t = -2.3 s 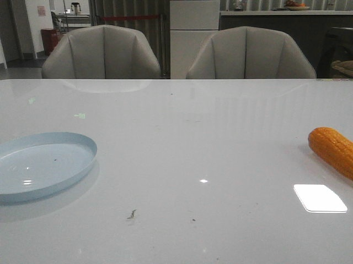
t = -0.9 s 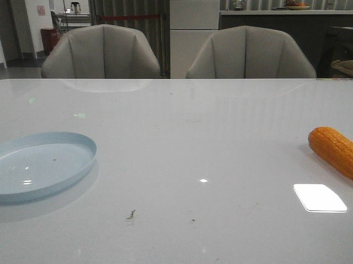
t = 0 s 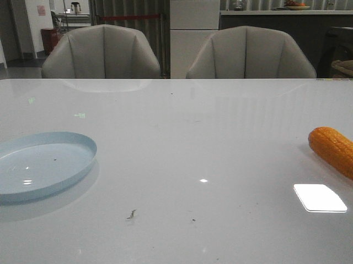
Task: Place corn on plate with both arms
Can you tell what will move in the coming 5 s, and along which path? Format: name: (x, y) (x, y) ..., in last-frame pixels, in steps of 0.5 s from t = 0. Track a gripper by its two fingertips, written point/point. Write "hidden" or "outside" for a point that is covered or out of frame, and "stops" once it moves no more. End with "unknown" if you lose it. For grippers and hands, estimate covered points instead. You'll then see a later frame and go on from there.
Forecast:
light blue plate: (32, 166) (32, 166) (32, 166) (32, 166) (34, 166) (38, 165) (57, 129) (130, 112) (185, 147) (194, 172) (194, 172)
robot's left gripper: outside outside outside outside outside outside outside (76, 87)/(82, 84) (141, 144)/(148, 143) (135, 154)/(149, 152) (116, 82)/(138, 77)

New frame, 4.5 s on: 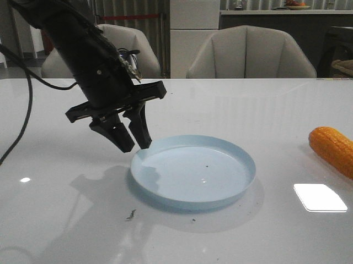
orange corn cob: (340, 153) (340, 153) (340, 153) (340, 153) (342, 153) (334, 127) (261, 111) (197, 127) (194, 150) (196, 157) (196, 157)
robot's left gripper: (136, 154)/(149, 152) (118, 86)/(140, 81) outside outside outside outside outside outside outside outside outside
robot's right gripper: outside outside outside (330, 122)/outside (319, 146)/outside (316, 132)/(345, 132) (228, 56)/(252, 54) (168, 125)/(192, 120) (168, 155)/(196, 147) (168, 87)/(200, 82) outside

